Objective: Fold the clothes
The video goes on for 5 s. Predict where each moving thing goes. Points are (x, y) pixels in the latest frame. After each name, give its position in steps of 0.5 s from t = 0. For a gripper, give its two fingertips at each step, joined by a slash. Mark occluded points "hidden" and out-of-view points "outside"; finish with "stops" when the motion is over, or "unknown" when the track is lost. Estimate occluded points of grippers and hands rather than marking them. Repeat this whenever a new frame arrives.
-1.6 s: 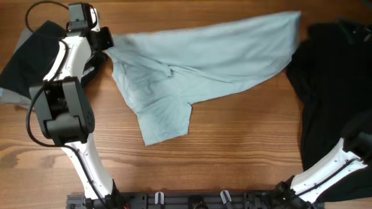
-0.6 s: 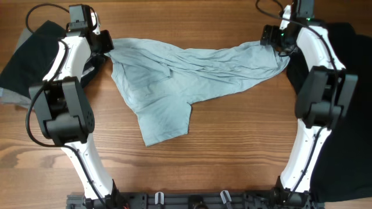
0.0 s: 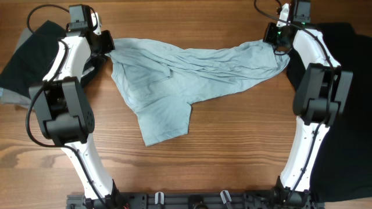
light blue t-shirt: (185, 79) (200, 75) (215, 72) (213, 70) (199, 60) (160, 78) (110, 118) (107, 111) stops
robot's left gripper: (107, 46)/(109, 45) (96, 31)/(96, 31) (105, 29)/(125, 26) (132, 32)/(148, 33) (132, 37)/(132, 37) (47, 30)/(48, 30) (67, 36)/(67, 36) (32, 37)/(32, 37) (34, 40)/(34, 40) stops
robot's right gripper: (267, 35)/(267, 35) (295, 9)/(296, 9) outside (313, 0)/(313, 0) (313, 5)/(313, 5) (354, 35)/(355, 35) (304, 51)/(310, 53) (187, 145)/(200, 139) (168, 147)/(186, 153) (176, 141)/(185, 145) (175, 140)/(183, 143)

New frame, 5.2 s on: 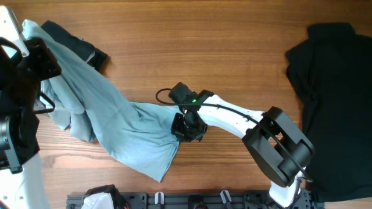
light blue t-shirt: (106, 111) (123, 92) (138, 85) (177, 91) (284, 109) (277, 108) (271, 105) (236, 92) (183, 84) (172, 99) (180, 107)
robot's left gripper: (34, 42)/(35, 41) (29, 40)/(30, 40) outside (14, 58)/(14, 58) (72, 62)/(86, 56) (167, 134)/(181, 137) (181, 129)/(184, 130) (100, 67)/(101, 67) (28, 48)/(28, 48) outside (87, 21)/(88, 21)
robot's right gripper: (178, 139)/(179, 139) (240, 96)/(240, 97) (320, 92)/(320, 92) (326, 61)/(326, 62) (349, 47)/(349, 47) (348, 49)/(349, 49) (348, 48)/(349, 49) (350, 47)/(350, 47) (353, 49)/(353, 49) (353, 66)/(353, 66) (309, 45)/(311, 46)

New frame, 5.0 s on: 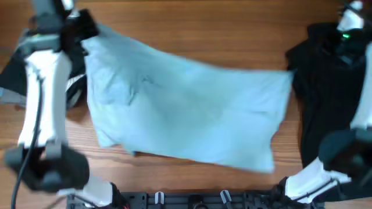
light blue t-shirt: (180, 107) (174, 114) (190, 99) (196, 93) (196, 93) (198, 92) (202, 88) stops
robot's left gripper: (87, 21)/(88, 21) (101, 34)/(113, 30) (92, 29)/(107, 25) (96, 70)/(115, 64) (134, 137)/(146, 133) (135, 125)/(135, 125) (138, 116)/(146, 113) (153, 120)/(153, 120) (152, 88)/(159, 88) (136, 121)/(147, 121) (139, 117)/(139, 117)
robot's right gripper: (309, 45)/(311, 46) (258, 82)/(273, 89) (281, 65)/(282, 65) (298, 40)/(321, 52) (274, 70)/(296, 80) stops

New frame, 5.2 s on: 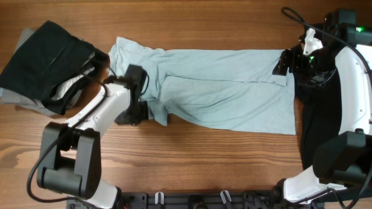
light blue t-shirt: (202, 87) (202, 86) (202, 86) (202, 86) (202, 86) (202, 86) (198, 88) (197, 90) (194, 94) stops
robot's left gripper: (134, 120)/(134, 120) (129, 89)/(141, 87) (153, 106)/(156, 106) (150, 82)/(168, 84) (134, 89)/(146, 89) (142, 90)/(142, 90) (95, 104)/(95, 104) (99, 131)/(99, 131) (118, 141)/(132, 137) (114, 115)/(126, 108) (125, 120)/(140, 114)
robot's right gripper: (273, 71)/(296, 80) (273, 71)/(296, 80) (273, 71)/(296, 80) (273, 70)/(296, 79) (273, 70)/(296, 79) (273, 71)/(296, 80) (289, 71)/(310, 85) (284, 101)/(302, 116) (299, 106)/(314, 122) (279, 102)/(293, 116) (274, 127)/(286, 138)

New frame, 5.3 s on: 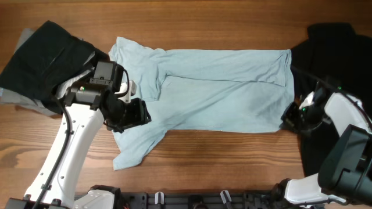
light blue t-shirt: (193, 94) (190, 93) (189, 93) (189, 93) (191, 91) (193, 88) (195, 85) (196, 78) stops
robot's left gripper: (134, 124)/(150, 119) (135, 145)/(150, 138) (135, 158)/(148, 151) (139, 154)/(139, 153) (128, 160)/(146, 146) (133, 144)/(133, 144) (132, 101)/(132, 101) (131, 67)/(131, 67) (133, 59)/(133, 58) (126, 77)/(142, 71) (111, 103)/(125, 96)
robot's right gripper: (280, 126)/(281, 126) (286, 108)/(286, 108) (286, 108)/(286, 108) (285, 108)/(285, 108) (285, 108)/(285, 108) (284, 109)/(285, 109) (285, 103)/(285, 103) (286, 90)/(287, 92) (284, 77)/(285, 79) (279, 72)/(292, 90) (273, 87)/(291, 104)

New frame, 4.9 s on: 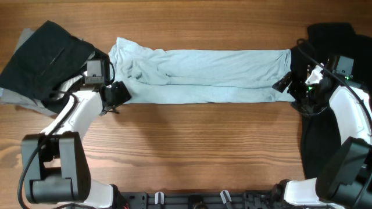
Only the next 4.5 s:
light blue t-shirt: (198, 75) (190, 80) (183, 83) (183, 84) (183, 85) (179, 85) stops
robot's left gripper: (109, 103)/(126, 94) (99, 108)/(99, 108) (94, 108)/(107, 96) (117, 95)/(129, 88) (104, 90)/(118, 84) (103, 91)/(118, 84) (104, 92)/(118, 86) (104, 95)/(119, 88) (105, 97)/(122, 89) (122, 94)/(143, 90)
robot's right gripper: (273, 86)/(291, 104) (275, 93)/(294, 108) (263, 87)/(278, 96) (274, 95)/(275, 96) (232, 79)/(233, 80) (214, 83)/(229, 84) (210, 82)/(212, 83) (203, 83)/(218, 96) (180, 89)/(187, 89) (220, 75)/(234, 75)

